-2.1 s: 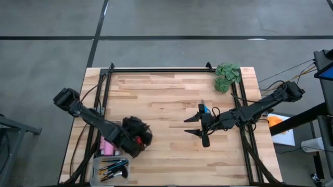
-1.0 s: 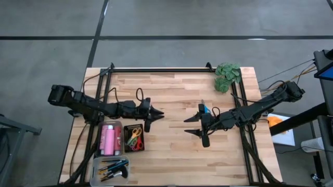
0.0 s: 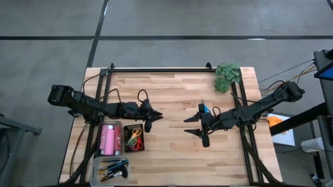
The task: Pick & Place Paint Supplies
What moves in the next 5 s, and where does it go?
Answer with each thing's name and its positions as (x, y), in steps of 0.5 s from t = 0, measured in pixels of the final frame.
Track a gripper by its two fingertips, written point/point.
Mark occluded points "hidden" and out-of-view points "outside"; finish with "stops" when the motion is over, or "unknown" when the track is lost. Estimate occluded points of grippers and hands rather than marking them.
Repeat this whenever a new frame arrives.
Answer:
robot's right gripper: (184, 130)/(184, 122) (184, 122)/(185, 116) (201, 108)/(207, 106) (206, 108)/(213, 106) (204, 111)/(209, 111) (201, 112)/(206, 112) (202, 114)/(208, 113) (197, 114)/(203, 113) (185, 117)/(190, 115) (176, 114)/(181, 111) (183, 108)/(188, 106)

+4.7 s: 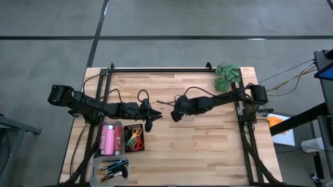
robot's right gripper: (177, 111)/(182, 108) (184, 107)/(190, 105) (177, 112)/(182, 109) (169, 119)/(174, 116) (157, 126)/(161, 122) (158, 126)/(162, 122) (162, 118)/(166, 113) (171, 114)/(175, 110) (179, 119)/(180, 117) (192, 113)/(192, 113) (208, 111)/(208, 111)

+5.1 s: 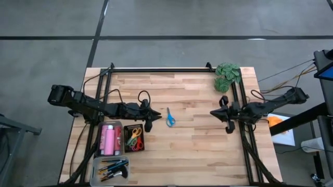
robot's left gripper: (161, 115)/(162, 117) (161, 115)/(162, 117) (161, 115)/(162, 117) (161, 115)/(162, 117) (159, 116)/(160, 118) (162, 114)/(165, 115) (162, 120)/(165, 120) (164, 121)/(167, 121) (165, 121)/(168, 122) (165, 122)/(167, 122) (165, 122)/(165, 122)

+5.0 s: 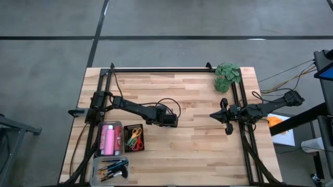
blue scissors: hidden hidden (160, 117) (141, 126) (133, 138) (134, 139) (135, 139) (135, 139) hidden hidden hidden
robot's left gripper: (165, 122)/(165, 122) (164, 120)/(165, 120) (155, 119)/(155, 119) (137, 130)/(137, 130) (130, 142)/(130, 142) (131, 142)/(131, 142) (130, 143)/(132, 143) (130, 142)/(133, 142) (132, 137)/(135, 138) (148, 122)/(151, 125) (169, 119)/(171, 122)

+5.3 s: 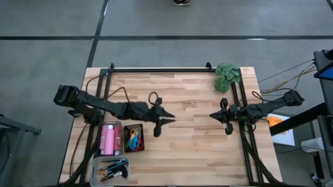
robot's left gripper: (176, 118)/(176, 122) (153, 115)/(153, 115) (136, 115)/(136, 115) (131, 118)/(131, 118) stops

